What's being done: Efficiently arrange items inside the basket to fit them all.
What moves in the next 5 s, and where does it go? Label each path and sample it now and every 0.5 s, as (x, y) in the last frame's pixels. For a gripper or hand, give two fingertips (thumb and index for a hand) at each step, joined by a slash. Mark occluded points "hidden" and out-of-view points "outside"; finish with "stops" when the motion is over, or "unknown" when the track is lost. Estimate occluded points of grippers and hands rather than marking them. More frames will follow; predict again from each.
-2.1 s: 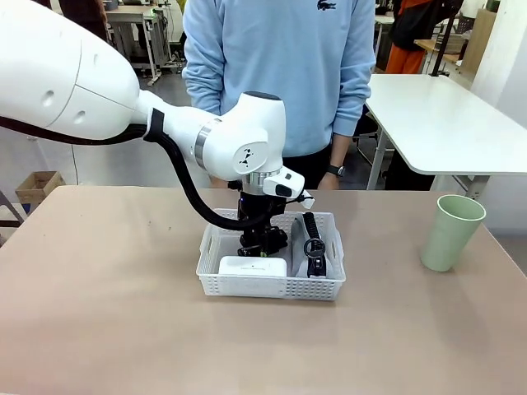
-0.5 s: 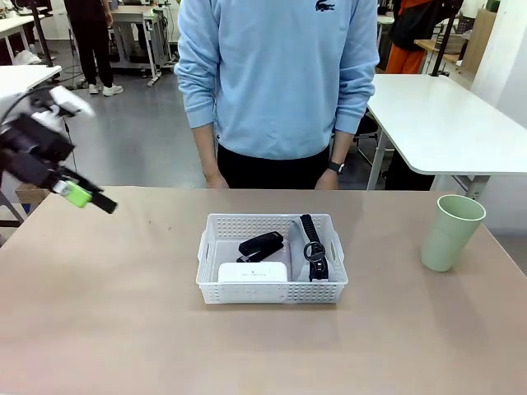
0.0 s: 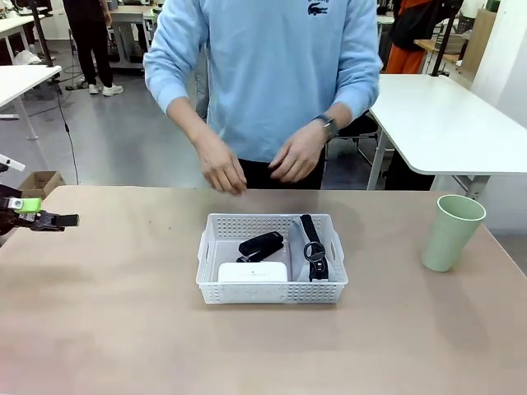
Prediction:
black stapler: (260, 249) (259, 250) (257, 256) (254, 262) stops
hand on the left: (245, 182)/(242, 193) (250, 241)/(251, 250) (245, 227)/(244, 237) (240, 212)/(237, 223) (220, 197)/(214, 209) (211, 194)/(205, 206) (212, 196)/(206, 208) (207, 196)/(203, 208) (215, 194)/(210, 207) (228, 193)/(222, 206) (233, 193)/(227, 206)
hand on the right: (270, 166)/(272, 178) (265, 241)/(266, 250) (264, 228)/(266, 237) (264, 214)/(267, 223) (291, 195)/(295, 207) (304, 190)/(308, 203) (304, 194)/(308, 206) (310, 194)/(314, 207) (313, 195)/(317, 208) (322, 196)/(325, 208) (327, 196)/(329, 208)
robot's right gripper: outside outside outside outside outside outside outside (504, 194)/(504, 224) (484, 216)/(483, 242) (469, 227)/(469, 251) (454, 233)/(454, 256)

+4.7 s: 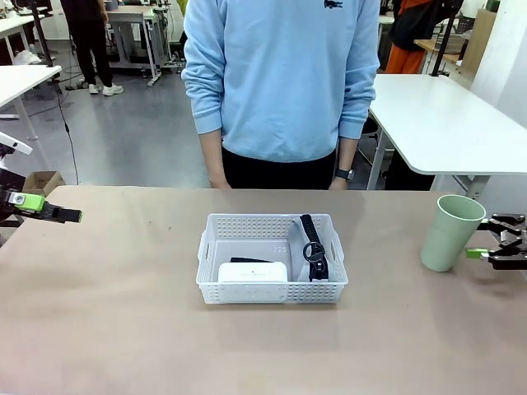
light green cup: (452, 233) (448, 231) (445, 230) (443, 230) (442, 230) (441, 232) (442, 234) (464, 223) (497, 207) (515, 187) (412, 171)
robot's right gripper: (461, 228)/(461, 252) (450, 237)/(450, 259) (437, 238)/(438, 259) (425, 234)/(431, 255) (426, 225)/(433, 246) (423, 230)/(427, 240) (423, 230)/(429, 243) (460, 210)/(465, 218) (506, 187)/(518, 210) (505, 187)/(514, 210) (394, 151)/(401, 183)

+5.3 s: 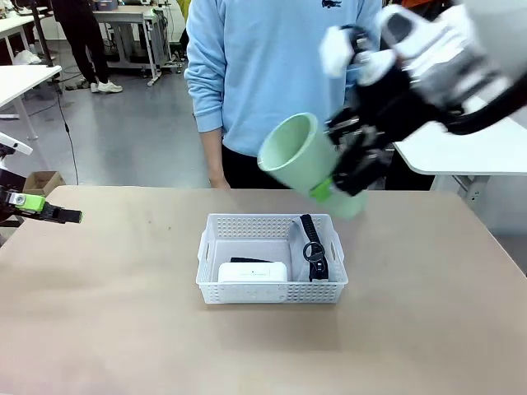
light green cup: (311, 165) (260, 197) (258, 199) (254, 212) (247, 214) (249, 219) (252, 226) (255, 230) (256, 231) (256, 233) (254, 236)
robot's right gripper: (308, 161)/(312, 194) (259, 189)/(256, 219) (256, 189)/(254, 220) (252, 206)/(247, 232) (247, 206)/(237, 229) (254, 214)/(245, 236) (255, 218)/(252, 242) (251, 223)/(248, 247) stops

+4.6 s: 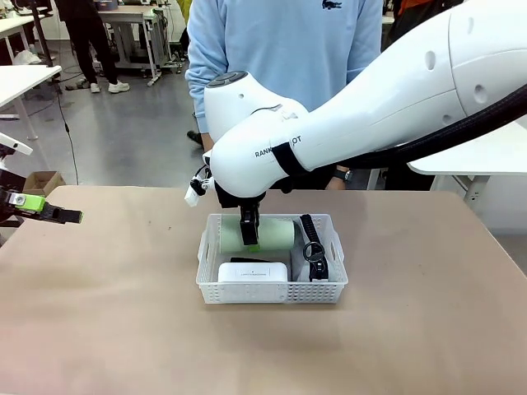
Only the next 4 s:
robot's right gripper: (252, 222)/(250, 248) (253, 220)/(250, 248) (252, 213)/(248, 240) (269, 199)/(260, 223) (269, 199)/(260, 223) (272, 200)/(261, 222) (306, 211)/(299, 228) (414, 206)/(421, 202) (460, 214)/(471, 190)

